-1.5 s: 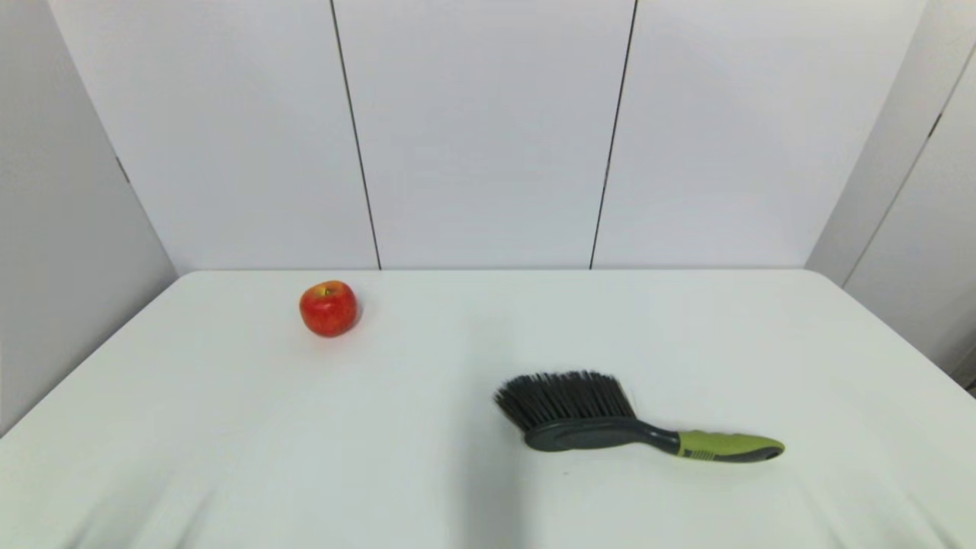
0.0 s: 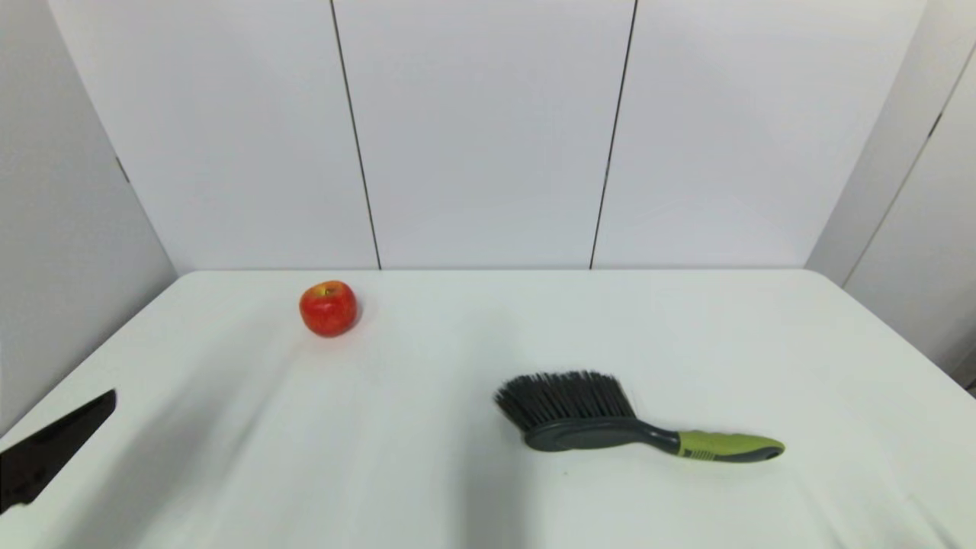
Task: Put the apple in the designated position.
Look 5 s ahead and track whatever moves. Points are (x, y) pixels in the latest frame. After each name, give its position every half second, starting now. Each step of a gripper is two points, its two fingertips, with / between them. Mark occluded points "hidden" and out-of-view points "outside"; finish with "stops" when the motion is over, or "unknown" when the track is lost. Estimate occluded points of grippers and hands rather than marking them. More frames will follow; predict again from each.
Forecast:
red apple: (328, 308) (328, 308) (328, 308) (328, 308) (331, 308) (335, 300) (363, 317) (412, 359) (445, 392) (442, 402) (432, 408)
robot's left gripper: outside/(108, 391) (225, 261)/(300, 292) (290, 269)/(351, 283) (306, 288)/(363, 301) (314, 297)/(359, 307) (317, 293)/(357, 303) (364, 293)/(400, 310) (413, 337)/(437, 371) (454, 369)/(474, 412) (439, 381)/(459, 426) (430, 375)/(456, 429)

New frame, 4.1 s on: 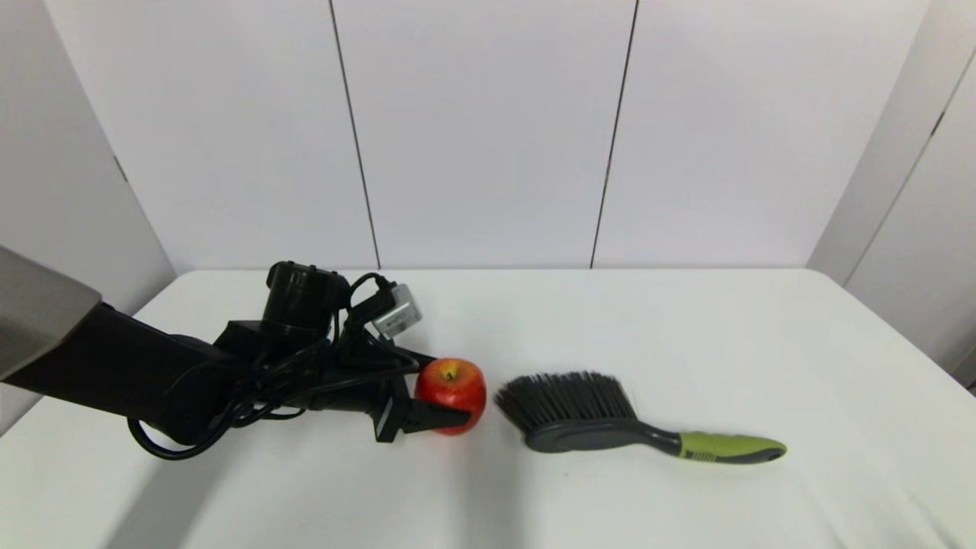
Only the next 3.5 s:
red apple: (450, 396) (441, 403) (431, 409) stops
robot's left gripper: (454, 370)/(475, 414) (436, 381)/(457, 426) (430, 373)/(456, 428) (389, 366)/(424, 429) (153, 383)/(237, 433) outside outside outside

